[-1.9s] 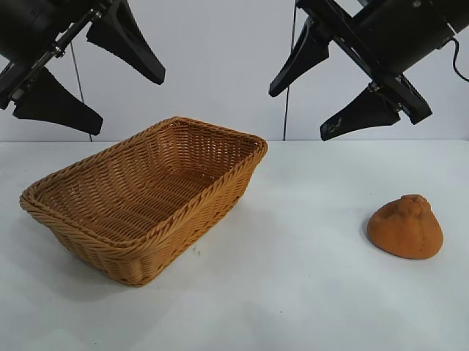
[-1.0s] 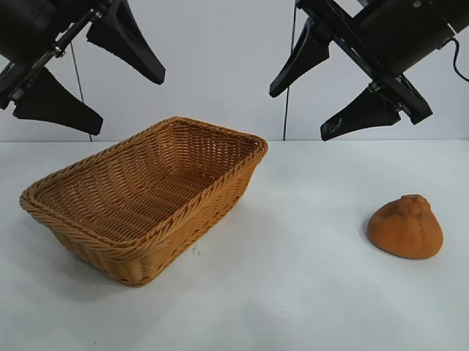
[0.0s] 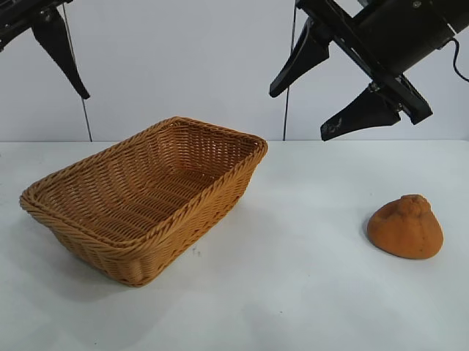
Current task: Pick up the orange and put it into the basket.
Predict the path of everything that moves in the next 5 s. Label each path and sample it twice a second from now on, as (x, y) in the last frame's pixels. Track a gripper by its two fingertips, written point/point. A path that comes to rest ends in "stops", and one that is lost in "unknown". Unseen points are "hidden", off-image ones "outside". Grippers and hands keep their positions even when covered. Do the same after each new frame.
wicker basket: (144, 199) (144, 199) (144, 199) (144, 199) (168, 186) (199, 188) (188, 194) (188, 201) (191, 208) stops
robot's left gripper: (12, 150)/(70, 115) (5, 189)/(58, 148) (35, 247)/(83, 212) (51, 274)/(90, 245) (73, 251)/(79, 246) (104, 206)/(110, 203) (96, 186)/(102, 185) (96, 209)/(102, 208) (73, 199)/(118, 191) outside/(17, 114) outside

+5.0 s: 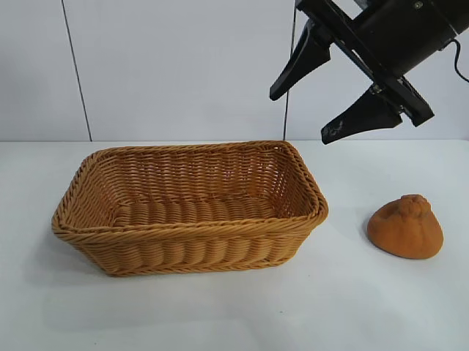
knobbly orange: (405, 228) (405, 228) (405, 228) (405, 228) (405, 228) (405, 228) (405, 228) (408, 224) (417, 154) (320, 85) (210, 142)
robot's right gripper: (281, 115)/(313, 140) (280, 117)/(312, 143) (280, 117)/(312, 143) (280, 118)/(313, 144) (325, 157)/(364, 174) (400, 163)/(442, 177) (416, 185)/(455, 198) (413, 235)/(432, 242) (427, 173)/(430, 174) (333, 81)/(335, 82) (203, 145)/(205, 145)

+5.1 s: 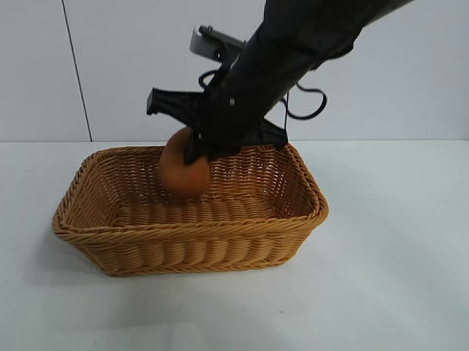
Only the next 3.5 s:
knobbly orange: (185, 163) (194, 202) stops
robot's right gripper: (195, 167)/(197, 167) (181, 197)/(214, 202) (218, 135)/(265, 135) (353, 107)/(399, 107) (417, 131)/(467, 136) outside outside outside

